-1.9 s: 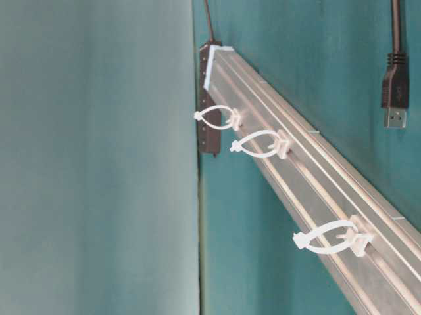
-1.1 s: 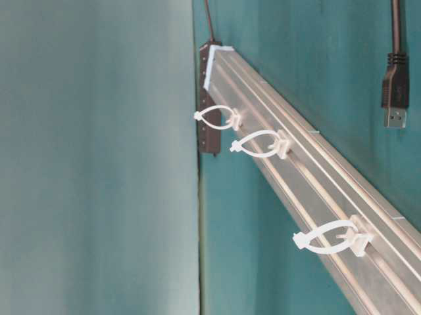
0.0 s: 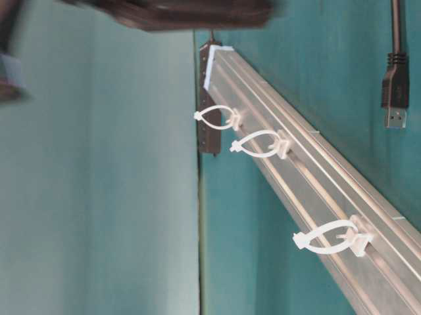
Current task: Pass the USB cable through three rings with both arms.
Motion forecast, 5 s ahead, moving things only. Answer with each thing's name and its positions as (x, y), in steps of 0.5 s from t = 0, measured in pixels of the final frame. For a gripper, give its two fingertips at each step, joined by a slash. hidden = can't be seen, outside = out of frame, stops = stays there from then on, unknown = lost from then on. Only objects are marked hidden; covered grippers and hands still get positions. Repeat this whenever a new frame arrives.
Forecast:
black USB cable: (395, 80) (395, 80) (395, 80) (406, 79) (382, 76) (228, 67) (117, 39) (100, 38) (120, 46) (160, 73) (188, 88)
right gripper: (264, 20)/(280, 7) (334, 23)/(388, 0) (370, 47)/(420, 16) (399, 37)/(420, 20) (390, 28)/(390, 21) (245, 22)/(248, 13) (131, 3)/(136, 0) (109, 12)/(113, 6) (117, 29)/(121, 24) (156, 63)/(160, 58) (183, 78)/(187, 73)

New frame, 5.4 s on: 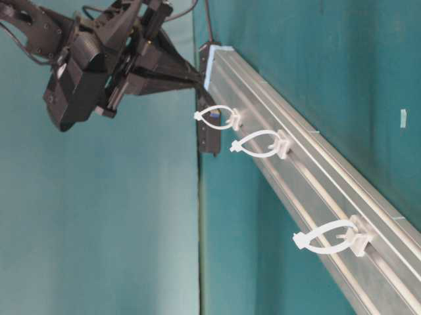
black USB cable: (206, 96) (213, 108) (220, 120) (221, 123) stops
right gripper: (201, 84)/(204, 79) (208, 95)/(212, 89) (216, 106)/(219, 100) (218, 109)/(221, 103) stops
left gripper: outside outside outside outside (131, 175)/(137, 193) (205, 142)/(206, 165) (232, 121)/(227, 140) (245, 119)/(235, 135) (243, 123)/(233, 134) (238, 126)/(230, 132) (234, 124)/(230, 130)

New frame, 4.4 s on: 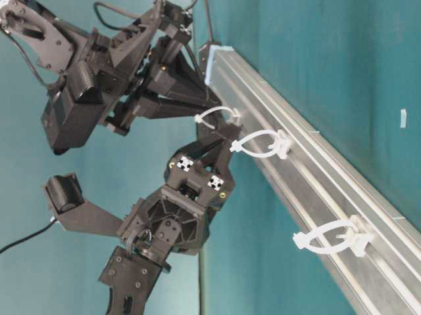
black USB cable: (222, 125) (222, 125) (223, 127) (225, 130) (232, 138) (221, 154) (203, 167) (202, 165) (211, 151) (221, 137) (237, 118)
right gripper: (219, 109)/(222, 103) (219, 109)/(222, 104) (218, 111)/(222, 105) (215, 113)/(223, 104) (195, 109)/(219, 87) (186, 124)/(213, 102) (189, 147)/(216, 128) (212, 150)/(217, 146) (221, 135)/(226, 130) (231, 121)/(235, 115) (246, 102)/(251, 95)
left gripper: (238, 126)/(230, 133) (235, 124)/(230, 130) (234, 126)/(230, 132) (236, 132)/(232, 137) (243, 143)/(239, 147) (232, 161)/(229, 165) (213, 171)/(209, 176) (212, 179)/(208, 183) (217, 216)/(214, 221) (223, 253)/(220, 258) (173, 288)/(178, 297)

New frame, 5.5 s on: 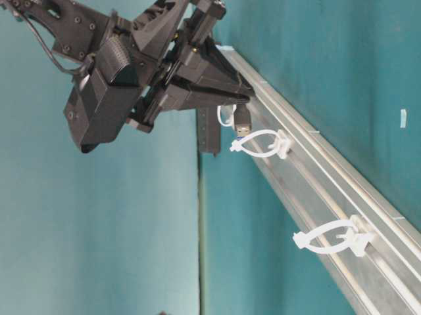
black USB cable: (242, 116) (257, 122) (261, 127) (262, 138) (263, 146) (260, 139) (261, 153) (259, 158) (257, 159) stops
right gripper: (249, 100)/(254, 93) (259, 104)/(264, 98) (259, 109)/(264, 102) (256, 118)/(261, 111) (254, 124)/(259, 118) (255, 116)/(261, 109) (256, 132)/(261, 125) stops
left gripper: (162, 313)/(167, 314) outside outside outside outside outside outside outside (158, 235)/(179, 243) (234, 170)/(239, 192) (264, 157)/(259, 176)

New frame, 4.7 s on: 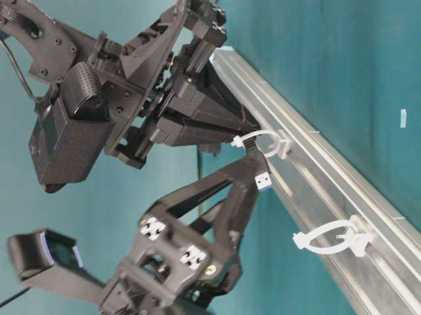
black USB cable: (257, 161) (257, 161) (257, 160) (257, 159) (272, 165) (268, 173) (256, 181) (247, 188) (247, 192) (263, 212) (293, 205)
right gripper: (255, 135)/(260, 128) (255, 134)/(260, 128) (255, 134)/(261, 127) (256, 134)/(264, 126) (241, 129)/(272, 108) (237, 141)/(271, 120) (240, 159)/(266, 143) (250, 175)/(261, 166) (254, 178)/(261, 171) (263, 186)/(270, 179) (284, 180)/(292, 171)
left gripper: (259, 156)/(256, 180) (267, 157)/(260, 173) (271, 157)/(264, 166) (271, 157)/(264, 165) (289, 177)/(282, 184) (286, 190)/(279, 196) (274, 199)/(267, 205) (265, 208)/(258, 213) (264, 214)/(256, 217) (265, 261)/(273, 280) outside

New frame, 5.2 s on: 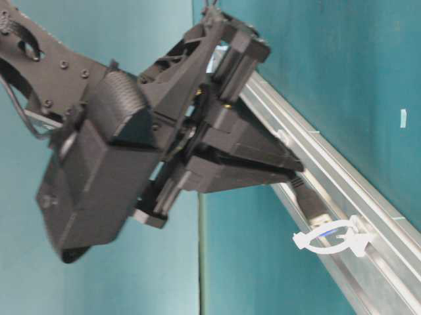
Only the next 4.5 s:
black USB cable: (309, 201) (328, 227) (337, 268) (331, 269) (324, 270) (322, 270) (322, 268) (322, 264) (323, 262) (322, 256)
right gripper: (295, 177)/(303, 167) (314, 196)/(322, 187) (329, 226)/(337, 215) (324, 228)/(333, 217) (320, 230)/(329, 219) (319, 230)/(328, 220) (318, 230)/(327, 219) (319, 229)/(328, 219) (321, 225)/(330, 215) (307, 225)/(343, 195)
left gripper: outside outside outside outside (293, 297)/(271, 293) (340, 282)/(311, 285) (355, 270)/(329, 277) (356, 266)/(336, 271) stops

